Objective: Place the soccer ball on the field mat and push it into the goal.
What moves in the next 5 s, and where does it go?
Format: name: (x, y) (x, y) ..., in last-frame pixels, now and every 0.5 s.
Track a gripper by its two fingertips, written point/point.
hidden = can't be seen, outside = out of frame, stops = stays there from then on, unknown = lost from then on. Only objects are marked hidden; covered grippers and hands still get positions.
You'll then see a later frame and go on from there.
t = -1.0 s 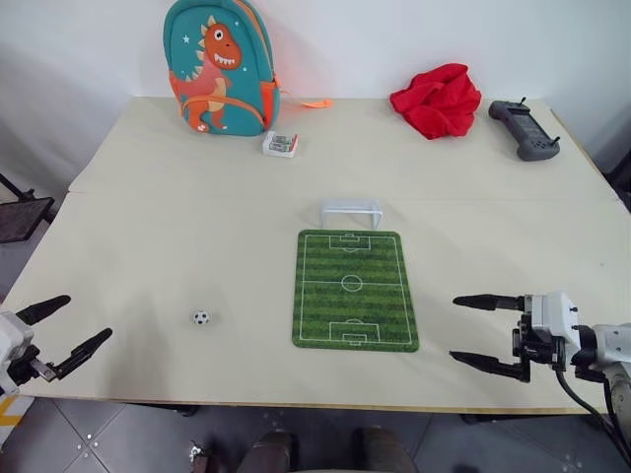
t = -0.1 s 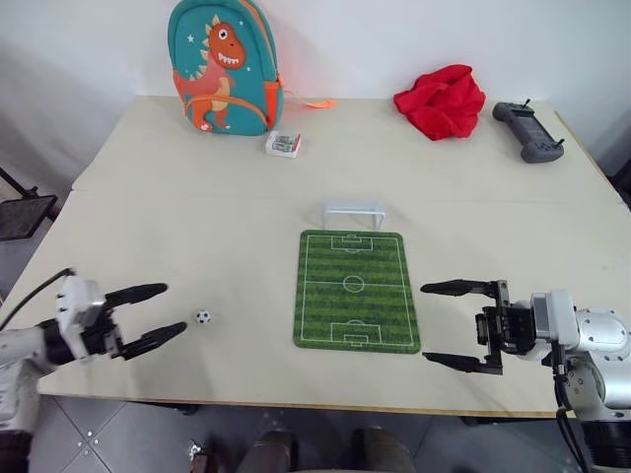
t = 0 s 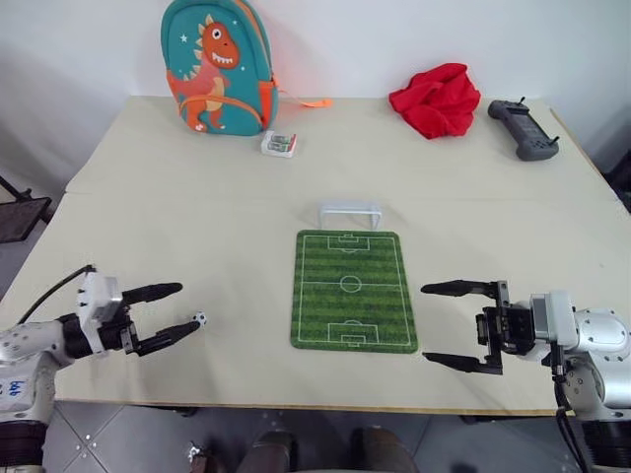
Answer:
small soccer ball: (201, 318) (201, 318) (277, 294) (353, 319) (353, 329) (353, 329) (353, 329) (353, 325) (352, 316) (340, 253) (353, 210)
left gripper: (182, 286)/(200, 324) (208, 303)/(216, 321) (290, 285)/(294, 301) (367, 313)/(370, 330) (369, 319)/(371, 338) (375, 304)/(379, 335) (348, 320)/(351, 341) (366, 349)/(367, 356) (370, 331)/(372, 337) (355, 233)/(358, 237) (259, 266)/(263, 272)
right gripper: (420, 289)/(422, 354) (427, 287)/(424, 350) (460, 288)/(453, 346) (469, 306)/(462, 364) (468, 306)/(458, 363) (466, 310)/(458, 367) (470, 309)/(460, 364) (471, 311)/(460, 367) (471, 311)/(459, 367) (475, 296)/(454, 345) (486, 252)/(451, 287)

